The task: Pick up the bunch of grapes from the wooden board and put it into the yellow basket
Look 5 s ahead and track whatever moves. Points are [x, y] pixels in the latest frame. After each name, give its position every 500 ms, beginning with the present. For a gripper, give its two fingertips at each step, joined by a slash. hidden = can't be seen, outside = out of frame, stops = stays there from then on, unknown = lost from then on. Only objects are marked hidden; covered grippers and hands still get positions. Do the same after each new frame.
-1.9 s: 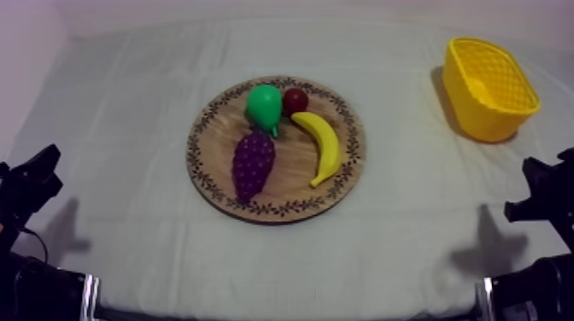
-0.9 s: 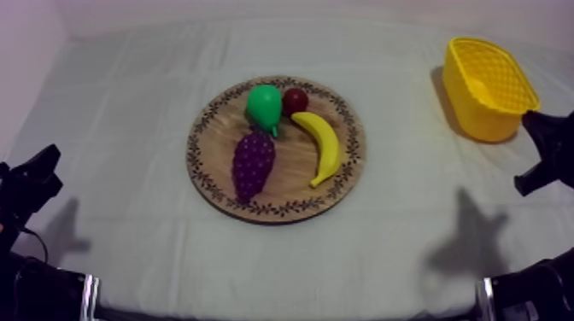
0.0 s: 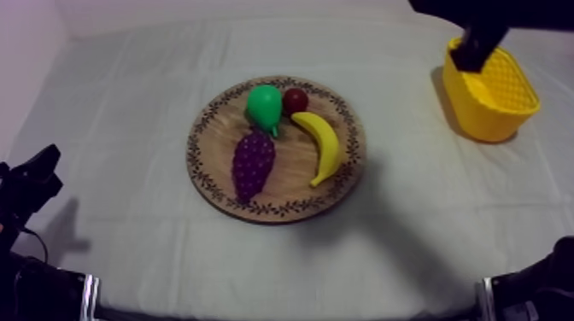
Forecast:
purple bunch of grapes: [254, 165] [254, 165] [254, 165] [254, 165] [254, 165] [254, 165] [254, 165] [254, 165] [254, 165] [256, 159] [283, 124]
robot's right gripper: [424, 1]/[424, 1] outside outside [258, 60]/[258, 60] [252, 78]/[262, 75] [220, 99]/[293, 75] [225, 130]/[293, 105] [220, 150]/[284, 128] [221, 161]/[280, 142] [234, 156]/[275, 142] [253, 111]/[296, 98]

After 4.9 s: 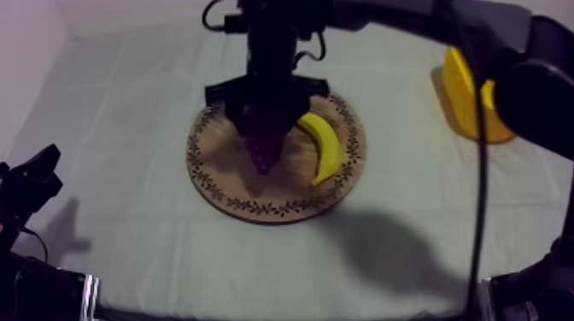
purple bunch of grapes: [265, 137] [355, 69] [446, 2] [512, 2] [512, 44] [499, 80] [492, 94] stops
robot's right gripper: [244, 126]/[287, 112] [314, 32]/[358, 24] outside outside [494, 28]/[524, 27] [475, 67]/[509, 66] [484, 37]/[524, 36] [529, 12]/[564, 15] [546, 53]/outside [540, 121]/[557, 119] [535, 156]/[536, 156]

